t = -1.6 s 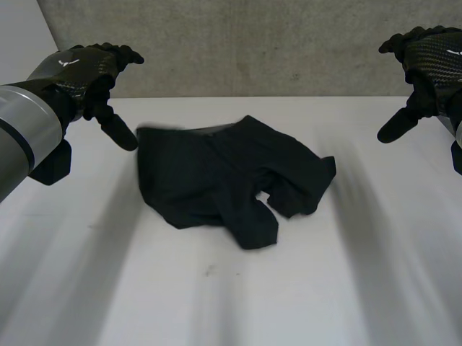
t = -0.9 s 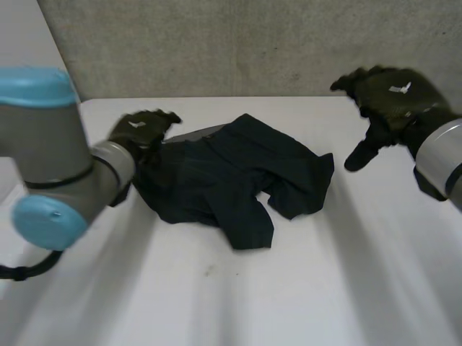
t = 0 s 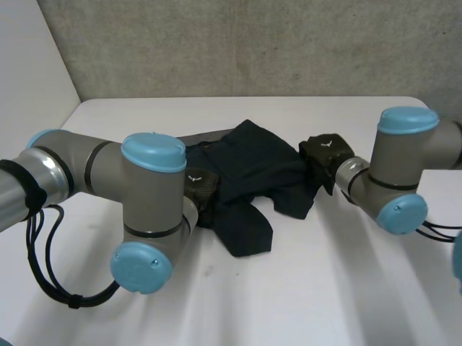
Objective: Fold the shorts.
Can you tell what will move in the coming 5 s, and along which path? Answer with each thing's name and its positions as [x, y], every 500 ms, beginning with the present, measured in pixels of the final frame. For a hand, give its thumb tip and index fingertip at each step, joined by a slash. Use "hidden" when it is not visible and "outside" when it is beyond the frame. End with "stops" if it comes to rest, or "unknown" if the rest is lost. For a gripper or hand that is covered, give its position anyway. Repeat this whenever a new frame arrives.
dark shorts: [227, 183] [186, 209] [153, 229] [152, 226] [151, 225] [153, 222] [162, 215] [172, 209] [174, 204] [208, 221] [227, 152]
left robot hand: [206, 221]/[218, 187] [168, 180]/[179, 149] [134, 167]/[143, 129] [108, 258]/[118, 190] [87, 304]/[99, 246] [84, 289]/[97, 242] [96, 254]/[108, 213] [108, 220]/[120, 183] [111, 210]/[122, 180] [124, 230]/[137, 201] [128, 128]/[138, 99]
right robot hand: [311, 187]/[301, 154] [250, 250]/[230, 196] [214, 291]/[184, 225] [261, 254]/[231, 204] [252, 242]/[228, 208] [246, 233]/[226, 203] [251, 252]/[230, 210] [257, 271]/[233, 217] [272, 222]/[253, 182] [308, 221]/[287, 192] [321, 126]/[301, 96]

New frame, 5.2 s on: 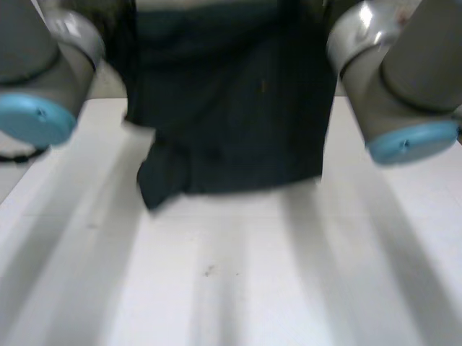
dark shorts: [224, 97] [222, 148] [215, 194] [207, 214] [208, 210] [211, 232] [224, 238] [235, 225] [238, 217] [242, 218] [264, 221]
left robot hand: [124, 52]/[132, 23] [140, 161]/[154, 125] [143, 241]/[164, 195] [124, 282]/[150, 222] [115, 305]/[137, 249] [107, 320]/[128, 281] [124, 255]/[142, 224] [158, 192]/[174, 155] [167, 197]/[187, 147] [156, 226]/[180, 168] [154, 227]/[175, 163]
right robot hand: [318, 47]/[300, 17] [304, 162]/[285, 134] [298, 246]/[275, 215] [299, 259]/[279, 224] [297, 244]/[283, 213] [323, 283]/[299, 249] [329, 257]/[305, 227] [322, 196]/[305, 156] [328, 203]/[314, 148] [345, 250]/[330, 204] [372, 226]/[357, 194]

